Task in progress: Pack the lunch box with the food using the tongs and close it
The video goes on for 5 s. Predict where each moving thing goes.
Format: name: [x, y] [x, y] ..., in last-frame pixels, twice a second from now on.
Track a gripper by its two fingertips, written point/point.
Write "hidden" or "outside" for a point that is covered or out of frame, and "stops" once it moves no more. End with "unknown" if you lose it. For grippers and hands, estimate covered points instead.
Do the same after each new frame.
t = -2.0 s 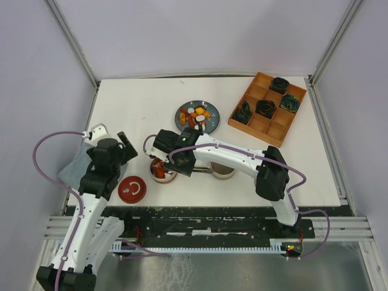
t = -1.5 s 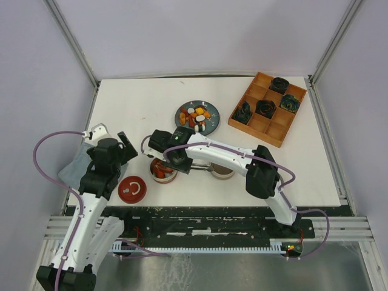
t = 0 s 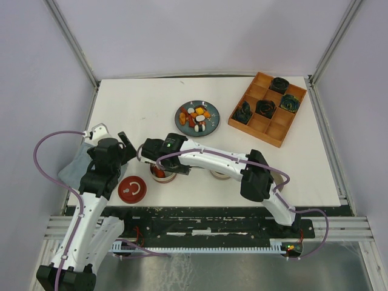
metal tongs: [181, 165] [183, 160] [196, 141] [207, 123] [198, 123] stops
robot's right gripper: [189, 169]/[191, 160] [182, 169]/[184, 160] [199, 139]/[206, 132] [206, 129]/[215, 124] [192, 129]/[201, 126] [190, 131]/[199, 128] [189, 133]/[197, 130] [190, 132]/[196, 130] [191, 130]/[197, 128] [191, 129]/[197, 127] [193, 129]/[199, 126]

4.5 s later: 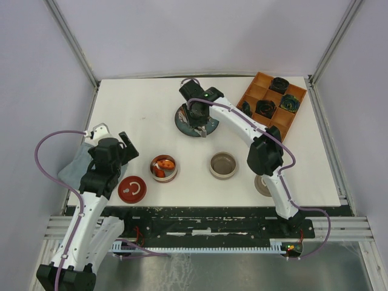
metal tongs: [195, 122] [196, 124] [193, 139] [191, 154] [187, 160] [185, 161] [184, 159] [183, 157] [193, 147] [212, 130] [214, 128]
orange fried food piece: [184, 112] [176, 114] [171, 135] [165, 156] [163, 163] [163, 163] stops
robot's right gripper: [191, 129]/[197, 127] [193, 129]/[199, 126] [188, 153]/[191, 148] [192, 163]/[195, 157] [187, 167]/[190, 160] [187, 166]/[189, 159] [187, 167]/[189, 157] [184, 164]/[187, 155] [191, 142]/[197, 133] [210, 132]/[218, 126] [214, 140]/[222, 133]

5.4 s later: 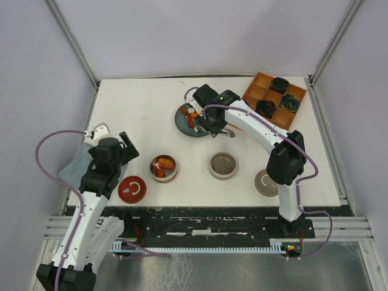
metal tongs: [214, 128] [213, 129] [212, 130] [212, 130] [212, 130] [211, 127] [210, 125] [209, 122] [185, 154] [185, 163] [185, 166]
white sushi piece with dark band: [199, 128] [199, 128] [199, 127] [199, 126] [199, 126] [197, 122] [195, 119] [193, 116] [164, 150] [163, 161] [165, 165]
robot's right gripper: [214, 135]/[222, 128] [213, 137]/[220, 129] [212, 136]/[218, 129] [212, 136]/[217, 131] [211, 137]/[218, 131] [211, 136]/[217, 131] [211, 131]/[217, 127] [207, 128]/[213, 124] [184, 158]/[188, 153] [184, 170]/[188, 165] [186, 175]/[190, 169]

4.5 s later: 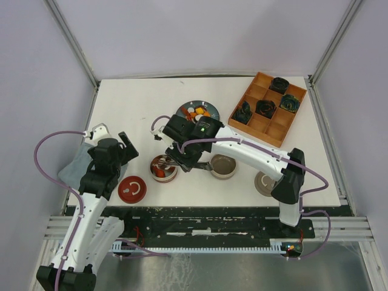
white sushi piece with dark band: [164, 162] [165, 165] [167, 168] [168, 170] stops

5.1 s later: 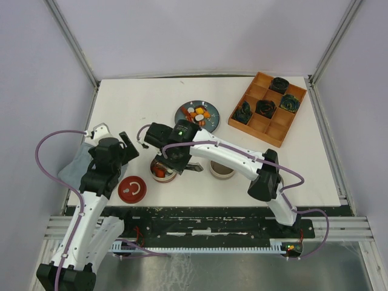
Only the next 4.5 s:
metal tongs: [179, 166] [176, 166] [178, 156] [191, 139] [206, 123] [202, 125] [201, 126] [201, 126] [198, 129] [191, 140]
red sausage piece: [191, 121] [191, 121] hidden hidden [191, 121] [191, 121] [191, 121] [190, 119] [182, 120] [166, 135]
robot's right gripper: [179, 173]/[183, 166] [179, 172]/[183, 165] [173, 170]/[178, 162] [205, 132]/[214, 126] [203, 130]/[212, 125] [199, 133]/[207, 128] [199, 136]/[207, 131] [199, 135]/[205, 131] [201, 131]/[206, 128] [188, 146]/[192, 142]

